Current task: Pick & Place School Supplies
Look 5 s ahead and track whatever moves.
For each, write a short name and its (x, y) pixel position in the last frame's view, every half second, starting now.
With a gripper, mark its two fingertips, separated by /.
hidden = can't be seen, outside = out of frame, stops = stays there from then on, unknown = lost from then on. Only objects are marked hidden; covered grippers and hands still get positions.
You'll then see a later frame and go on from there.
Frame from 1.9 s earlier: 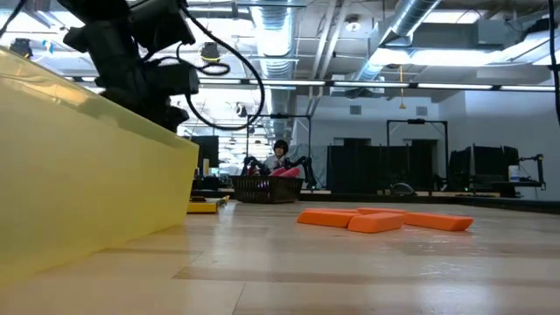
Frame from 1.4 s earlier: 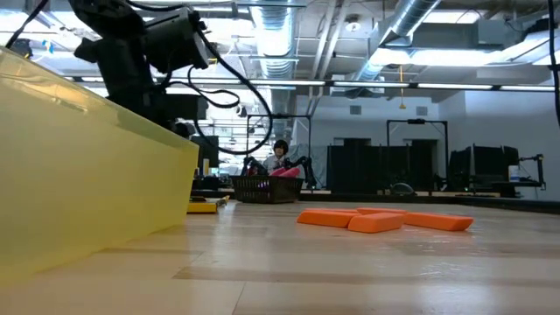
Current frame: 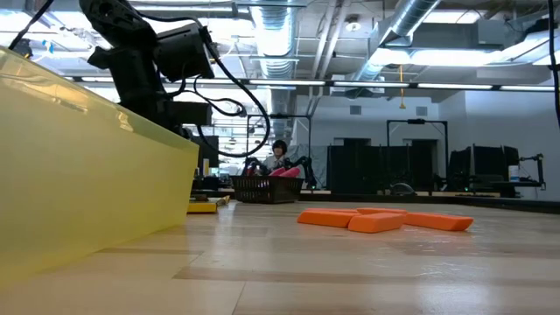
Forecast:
yellow Crayola crayon box: (206, 202) (206, 202) (206, 201) (205, 200) (203, 197) (200, 169) (187, 101) (125, 53) (51, 62) (46, 81) hidden
robot's left gripper: (180, 195)/(180, 195) (211, 164)/(211, 164) (204, 171)/(201, 173) (209, 197)/(205, 203) (208, 209)/(207, 209) (218, 157)/(218, 157) (203, 73)/(203, 73) outside (65, 13)/(64, 12) (55, 13)/outside (128, 58)/(120, 17)

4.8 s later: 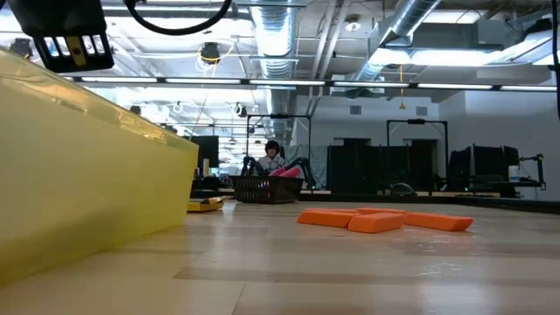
yellow Crayola crayon box: (200, 206) (200, 206) (200, 206) (200, 206) (200, 206) (200, 206) (200, 206) (194, 206) (177, 206) hidden hidden
robot's left gripper: (54, 24)/outside (197, 104)/(203, 86) (180, 153)/(185, 146) (153, 185)/(157, 177) (152, 187)/(157, 178) (163, 173)/(169, 164) (166, 167)/(172, 158) stops
robot's right gripper: outside outside (279, 37)/(285, 54) (275, 95)/(284, 113) (249, 127)/(259, 146) (219, 167)/(232, 186) (228, 189)/(241, 205) (229, 187)/(241, 202) (186, 182)/(197, 199) (189, 194)/(190, 194) (187, 168)/(187, 168)

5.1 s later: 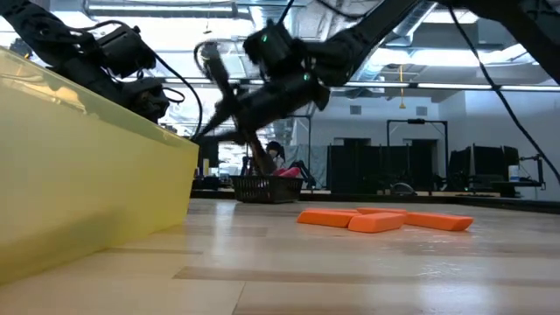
yellow Crayola crayon box: hidden (171, 98) (133, 37) (98, 44) (0, 14) hidden hidden hidden hidden hidden hidden
robot's left gripper: (165, 169)/(171, 159) (165, 169)/(172, 160) (165, 169)/(172, 160) (168, 168)/(174, 158) (170, 166)/(177, 156) (170, 166)/(177, 156) (170, 166)/(177, 156) (212, 109)/(214, 95) (222, 77)/(221, 59) (222, 77)/(222, 59) (223, 79)/(225, 62)
robot's right gripper: (187, 151)/(187, 151) (194, 67)/(194, 67) outside outside outside outside outside outside (309, 22)/(316, 30) (380, 74)/(392, 80) (395, 128)/(404, 133)

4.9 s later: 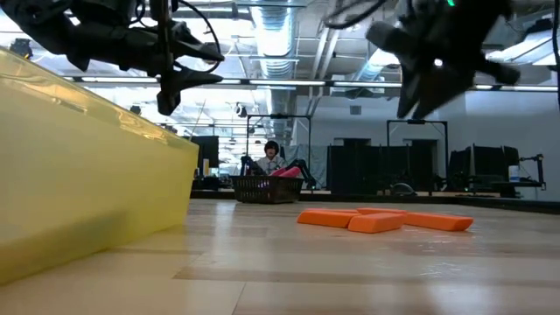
robot's left gripper: (223, 78)/(225, 60) (226, 96)/(229, 79) (230, 103)/(234, 87) stops
robot's right gripper: (398, 122)/(409, 125) (398, 130)/(399, 133) (377, 147)/(377, 147) (359, 164)/(359, 164) (374, 200)/(374, 200) (377, 202)/(377, 202) (379, 202)/(379, 202) (370, 214)/(370, 214) (363, 218)/(363, 218) (376, 226)/(376, 226) (384, 233)/(384, 233)

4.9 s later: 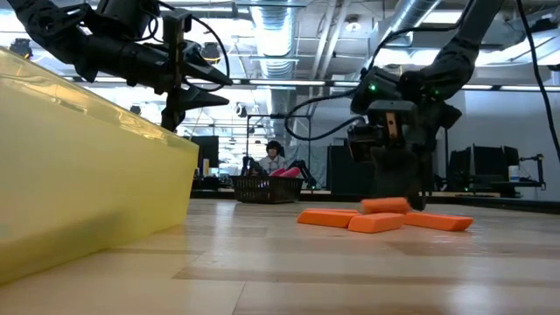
orange eraser: (386, 207) (391, 209) (396, 211) stops
robot's right gripper: (381, 229)/(381, 229) (383, 230)/(383, 230) (372, 193)/(372, 193) (389, 208)/(389, 208) (389, 209)/(389, 209) (388, 212)/(388, 212) (386, 213)/(386, 213) (382, 213)/(382, 213) (385, 208)/(385, 208) (392, 224)/(392, 224) (357, 222)/(357, 222)

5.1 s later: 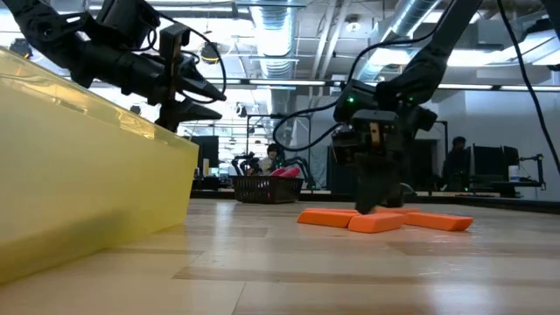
robot's right gripper: (356, 221)/(356, 221) (384, 213)/(384, 213) (387, 207)/(387, 207) (392, 215)/(392, 215) (379, 219)/(379, 219) (356, 214)/(356, 214) (330, 128)/(330, 128) (378, 124)/(377, 135) (385, 148)/(381, 165) (376, 186)/(372, 196) (373, 188)/(369, 198)

